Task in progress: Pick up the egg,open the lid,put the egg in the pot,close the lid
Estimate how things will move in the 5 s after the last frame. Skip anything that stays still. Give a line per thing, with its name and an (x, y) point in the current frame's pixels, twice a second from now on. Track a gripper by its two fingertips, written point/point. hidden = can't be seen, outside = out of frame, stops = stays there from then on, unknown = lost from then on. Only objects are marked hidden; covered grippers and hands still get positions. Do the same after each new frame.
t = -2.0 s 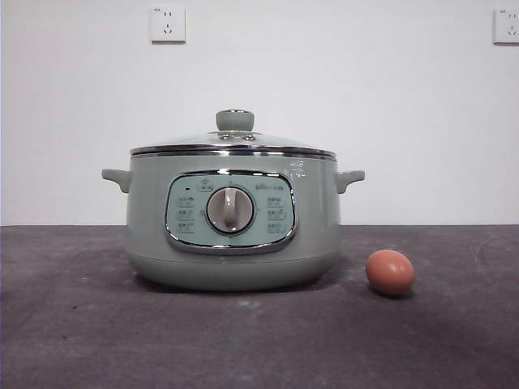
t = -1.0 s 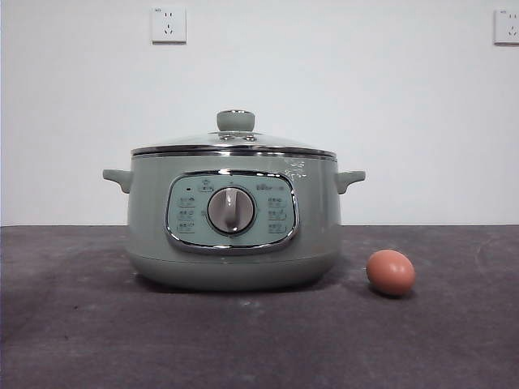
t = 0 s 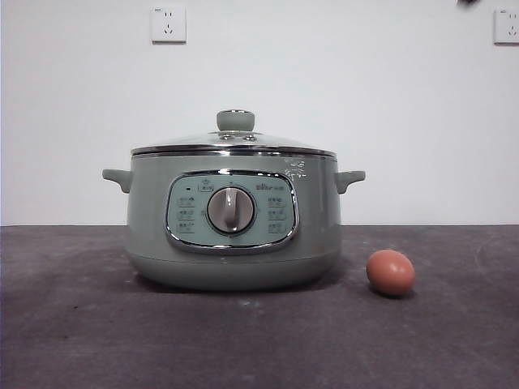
brown egg: (390, 272) (390, 272) (392, 273) (395, 273) (420, 167) (484, 18) (501, 1) (502, 1) (496, 3) (463, 16) (312, 66)
glass pot lid with knob: (234, 139) (234, 139) (234, 139) (234, 139) (234, 139) (234, 139) (234, 139) (234, 139) (229, 120) (213, 70) hidden
left gripper: outside outside outside outside outside (132, 30)/(185, 0) (211, 112)/(263, 94) (217, 132)/(267, 124) (214, 107)/(251, 103) (193, 45)/(235, 40) outside
right gripper: (465, 5)/(517, 0) (384, 189)/(453, 195) (366, 262)/(425, 267) (370, 275)/(417, 274) (395, 167)/(443, 165) outside outside outside outside (437, 8)/(495, 18) (283, 76)/(323, 88)

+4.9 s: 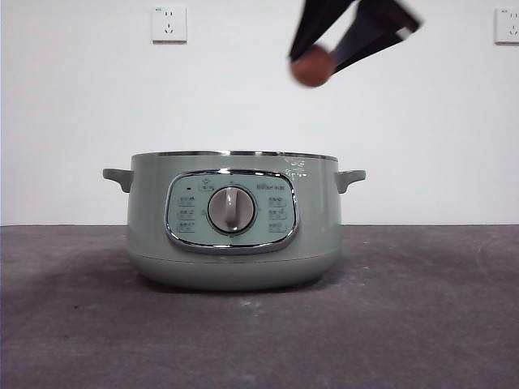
glass pot lid with knob: hidden hidden hidden (126, 0) (180, 57) (217, 113) (229, 128) (234, 137) stops
left gripper: outside outside outside outside (165, 24)/(209, 28) (203, 94)/(239, 90) (216, 113)/(251, 110) (221, 127)/(256, 123) (219, 129)/(259, 123) (213, 128)/(268, 117) outside
right gripper: (292, 59)/(332, 72) (222, 192)/(260, 197) (216, 217)/(264, 222) outside outside outside outside outside outside outside outside

